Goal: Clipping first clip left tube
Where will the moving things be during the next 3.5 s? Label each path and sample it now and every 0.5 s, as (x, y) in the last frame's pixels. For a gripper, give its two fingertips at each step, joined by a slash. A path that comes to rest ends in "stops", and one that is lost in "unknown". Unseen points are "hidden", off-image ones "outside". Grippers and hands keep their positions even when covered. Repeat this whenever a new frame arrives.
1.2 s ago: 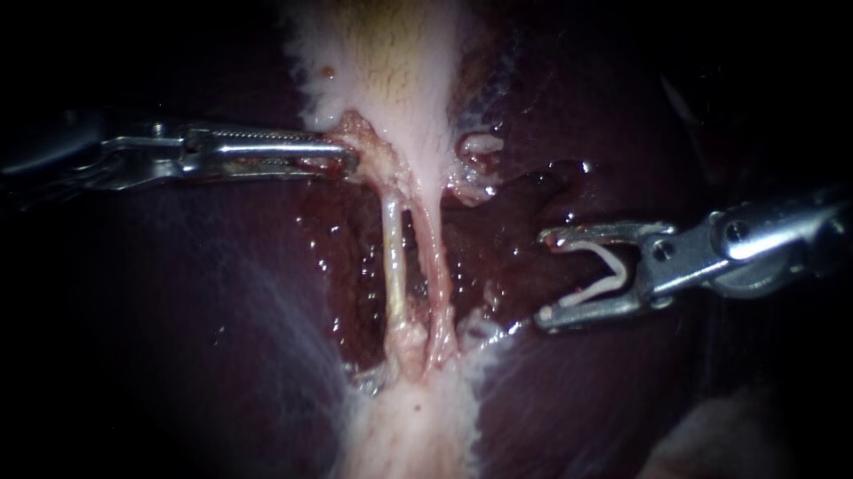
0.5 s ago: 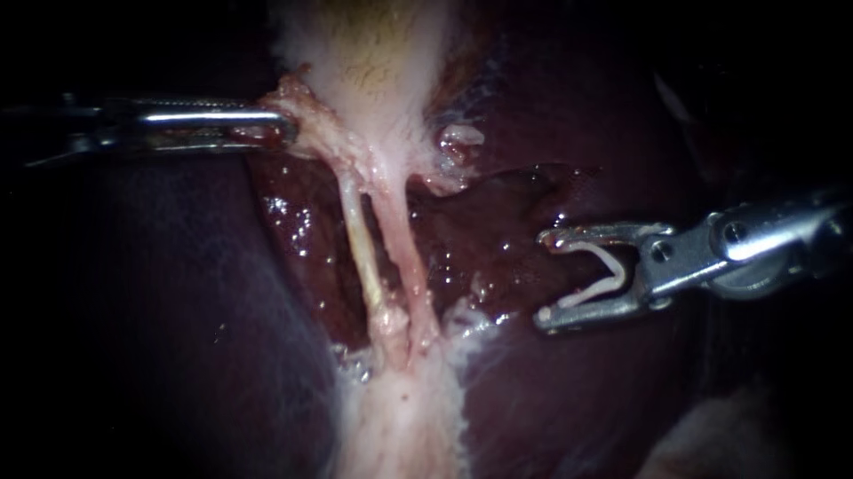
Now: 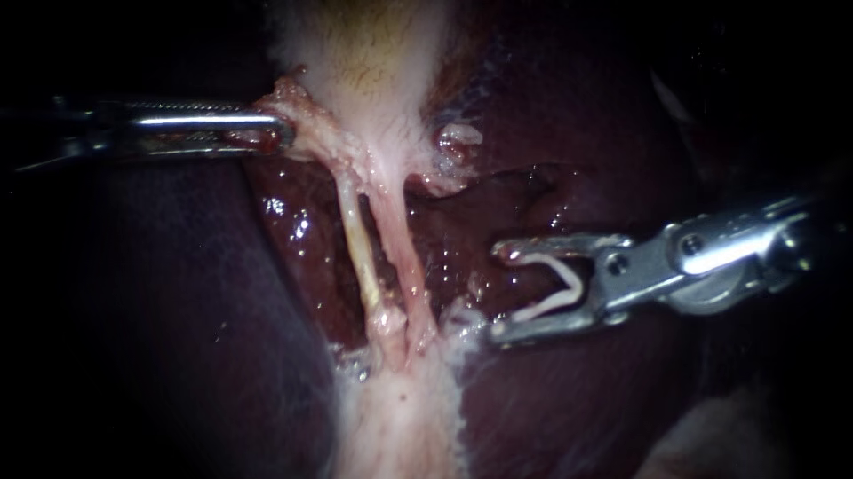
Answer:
white surgical clip: (544, 286) (426, 313) (421, 301) (396, 298) (378, 336) (360, 374) (358, 377) (355, 358)
right gripper: (494, 249)/(488, 338) (384, 277)/(375, 355) (382, 263)/(376, 339) (367, 266)/(352, 339) (338, 307)/(333, 382) (310, 347)/(314, 424) (308, 357)/(314, 411) (304, 352)/(307, 376)

